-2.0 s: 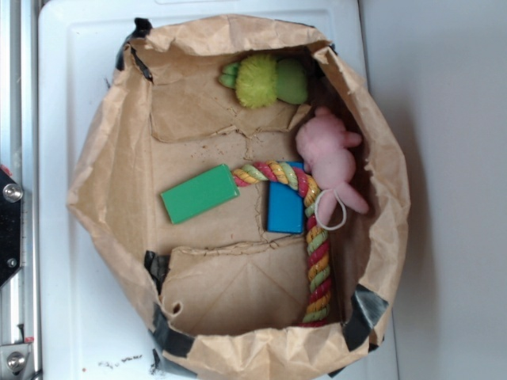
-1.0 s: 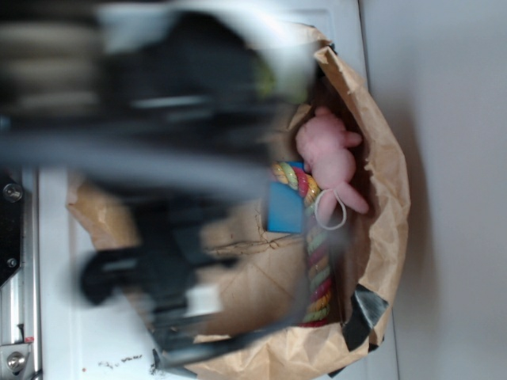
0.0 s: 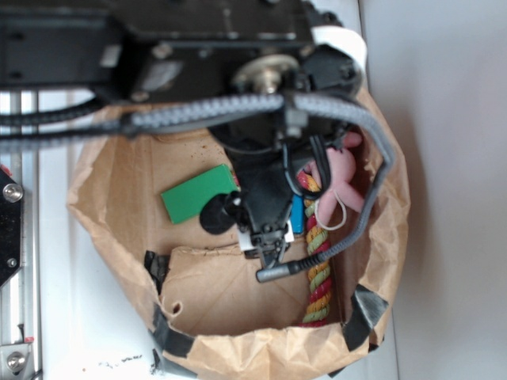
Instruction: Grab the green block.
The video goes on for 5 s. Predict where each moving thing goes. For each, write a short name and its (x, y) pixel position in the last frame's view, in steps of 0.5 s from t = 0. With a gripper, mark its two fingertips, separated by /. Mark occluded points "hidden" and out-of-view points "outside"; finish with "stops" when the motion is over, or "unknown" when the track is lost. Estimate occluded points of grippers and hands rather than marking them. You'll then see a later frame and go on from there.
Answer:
green block: (200, 194) (200, 194) (200, 194) (200, 194) (200, 194) (197, 196) (193, 200) (189, 208) (184, 210) (180, 212) (179, 212)
robot gripper: (265, 136)/(264, 220) (265, 137)/(263, 221) (257, 142)/(258, 226) (206, 150)/(224, 221) (207, 156)/(229, 217) (219, 164)/(241, 219) (230, 173)/(252, 226) (239, 175)/(260, 229) (258, 173)/(278, 229) (277, 171)/(296, 228) (243, 170)/(261, 231)

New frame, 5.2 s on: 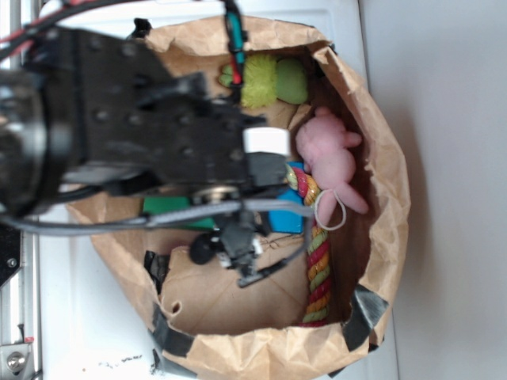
robot gripper: (225, 170)/(242, 233) (185, 172)/(201, 236) (164, 175)/(182, 239) (166, 179)/(180, 237) (186, 179)/(191, 236) (223, 176)/(216, 239) (225, 177)/(221, 239) (223, 178)/(222, 238) (215, 176)/(213, 237) (202, 170)/(192, 238) (183, 172)/(175, 239)

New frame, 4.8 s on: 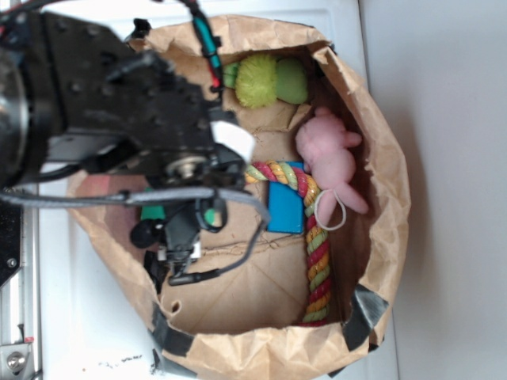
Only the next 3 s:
green block: (178, 208) (180, 208) (186, 205) hidden hidden (183, 206) (208, 195)
robot gripper: (190, 170)/(182, 239) (176, 174)/(170, 238) (179, 176)/(178, 234) (182, 181)/(183, 226) (186, 182)/(185, 220) (184, 185)/(183, 225) (208, 173)/(209, 217)

